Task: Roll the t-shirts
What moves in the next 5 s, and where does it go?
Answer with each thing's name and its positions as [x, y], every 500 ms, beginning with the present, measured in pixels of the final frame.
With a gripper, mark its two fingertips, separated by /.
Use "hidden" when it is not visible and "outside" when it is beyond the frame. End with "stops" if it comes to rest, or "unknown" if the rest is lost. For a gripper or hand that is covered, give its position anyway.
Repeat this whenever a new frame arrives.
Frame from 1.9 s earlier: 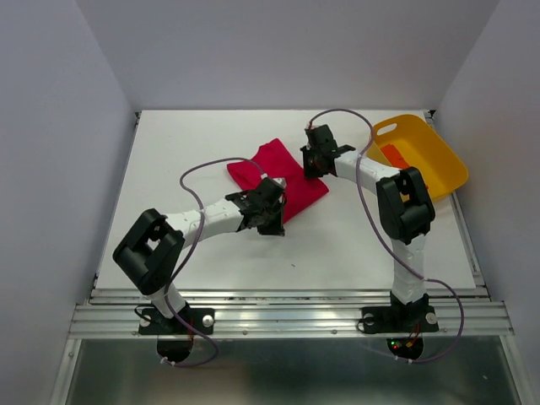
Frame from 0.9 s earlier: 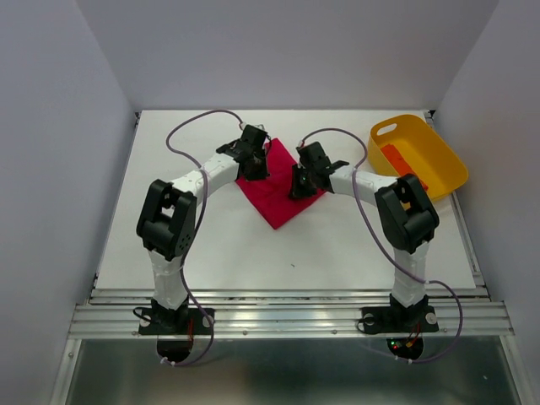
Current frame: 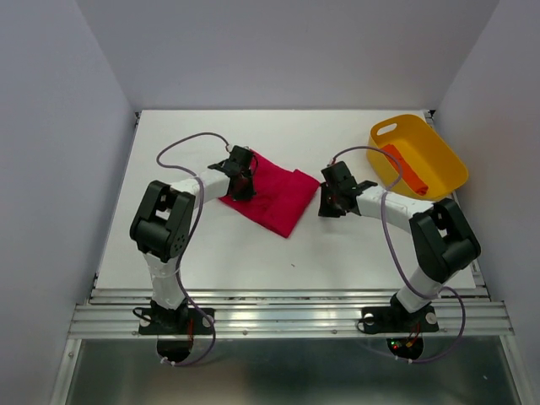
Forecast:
robot's left gripper: [251, 197]/[251, 197] [248, 186]/[248, 186] [261, 191]/[267, 191] [277, 210]/[298, 216] [278, 218]/[299, 226] [289, 219]/[289, 219] [291, 221]/[291, 221] [292, 225]/[292, 225] [278, 216]/[300, 227] [280, 217]/[301, 232] [278, 219]/[294, 231]
robot's right gripper: [320, 214]/[322, 214] [303, 207]/[304, 207] [330, 203]/[336, 205] [334, 201]/[349, 207] [334, 201]/[349, 207] [324, 205]/[342, 213] [304, 200]/[320, 212] [291, 201]/[297, 207] stops

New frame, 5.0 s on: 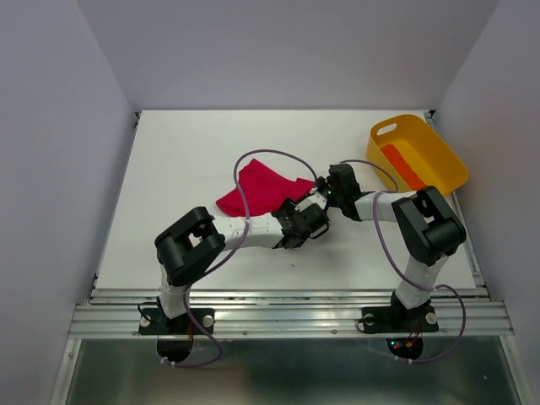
red t-shirt: [267, 200] [267, 199] [268, 198] [270, 202] [269, 205] [267, 205] [264, 204] [260, 204] [256, 203] stops
robot's left gripper: [278, 219]/[294, 231] [284, 222]/[285, 223] [282, 214]/[284, 215] [280, 221]/[281, 221] [278, 224]/[279, 224] [277, 224]/[278, 224] [264, 220]/[278, 219] [256, 215]/[270, 214] [255, 216]/[273, 216] [268, 217]/[282, 219] [267, 220]/[279, 223]
robot's right gripper: [293, 205]/[294, 206] [293, 205]/[296, 208] [295, 191]/[311, 204] [310, 180]/[327, 194] [311, 191]/[318, 195] [294, 203]/[294, 203] [286, 197]/[286, 197] [277, 192]/[277, 192] stops

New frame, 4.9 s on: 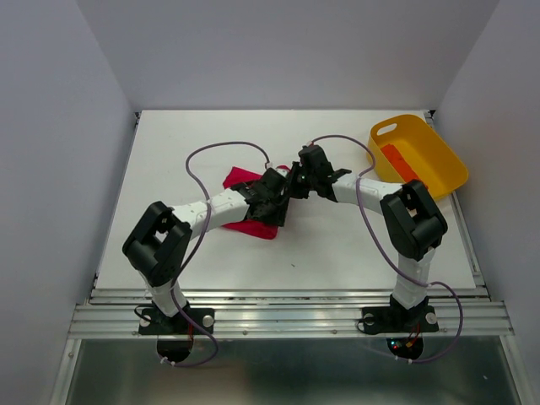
red t-shirt: [255, 203] [253, 206] [259, 214] [278, 222] [287, 228] [285, 231] [289, 236] [291, 238] [292, 238] [288, 238] [286, 237]
robot's left gripper: [266, 219]/[282, 223] [276, 224]/[276, 224] [281, 224]/[282, 224] [306, 234]/[306, 234] [304, 237]/[305, 237] [301, 244]/[301, 244] [306, 246]/[307, 246] [311, 250]/[312, 249] [308, 253]/[320, 251] [296, 255]/[311, 254] [286, 253]/[302, 252]
robot's right gripper: [277, 193]/[278, 193] [279, 193]/[281, 194] [286, 184]/[301, 192] [316, 181]/[331, 192] [315, 186]/[328, 194] [320, 201]/[324, 204] [322, 205]/[328, 209] [326, 225]/[332, 229] [319, 221]/[324, 224] [312, 219]/[318, 222] [308, 216]/[316, 220]

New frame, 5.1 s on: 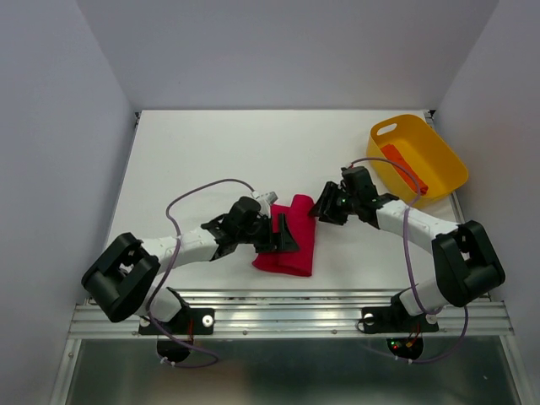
robot's left gripper: [282, 249]/[298, 247] [270, 233]/[274, 231] [273, 243]/[273, 243] [274, 246]/[274, 246] [274, 245]/[274, 245] [274, 245]/[274, 245] [275, 244]/[275, 244] [272, 239]/[272, 239] [271, 232]/[271, 232] [266, 233]/[267, 232] [253, 217]/[260, 215]
robot's right gripper: [307, 214]/[317, 219] [303, 218]/[316, 221] [284, 238]/[307, 233] [279, 254]/[305, 244] [279, 260]/[306, 249] [294, 260]/[317, 253] [304, 260]/[314, 257] [307, 259]/[309, 258] [298, 260]/[300, 259] [281, 265]/[295, 253] [277, 236]/[298, 227]

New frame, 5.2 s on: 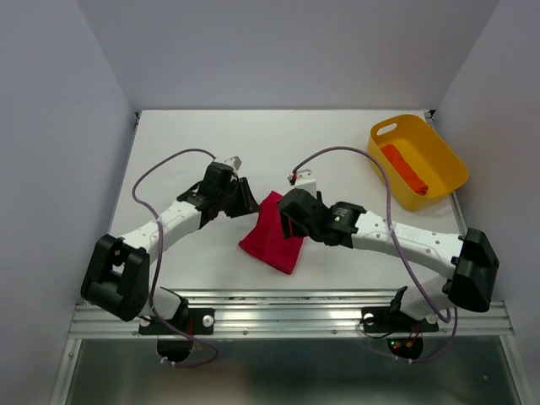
red t-shirt: [278, 232] [278, 232] [278, 232] [278, 232] [279, 235] [283, 237] [288, 239] stops
robot's left gripper: [252, 211]/[260, 209] [257, 212]/[262, 211] [269, 204]/[287, 202] [278, 211]/[292, 210] [291, 216]/[301, 216] [297, 219]/[307, 219] [306, 225]/[306, 225] stops
robot's right gripper: [285, 225]/[305, 220] [291, 214]/[304, 214] [316, 201]/[337, 206] [313, 213]/[331, 220] [312, 217]/[325, 222] [309, 217]/[320, 222] [309, 217]/[320, 221] [327, 225]/[335, 230] [321, 231]/[323, 232] [313, 225]/[314, 226] [325, 223]/[327, 224]

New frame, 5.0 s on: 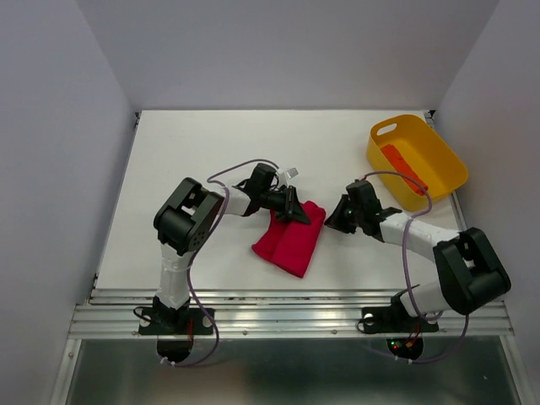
red t-shirt: [290, 237] [289, 236] [289, 236] [289, 235] [289, 234] [286, 230] [286, 227] [289, 227] [289, 225] [288, 223] [285, 219]
robot's left gripper: [309, 223]/[310, 223] [301, 225]/[313, 221] [288, 216]/[306, 215] [292, 222]/[292, 222] [286, 245]/[286, 245] [275, 233]/[275, 233] [271, 224]/[289, 230] [272, 246]/[290, 258] [277, 247]/[295, 259] [286, 245]/[288, 246] [288, 243]/[290, 243]
robot's right gripper: [325, 223]/[327, 224] [317, 211]/[319, 211] [308, 210]/[310, 211] [309, 206]/[311, 207] [305, 206]/[307, 206] [306, 206]/[308, 207] [310, 181]/[329, 186] [332, 192]/[352, 200] [331, 192]/[352, 200] [331, 192]/[351, 200] [323, 196]/[342, 202]

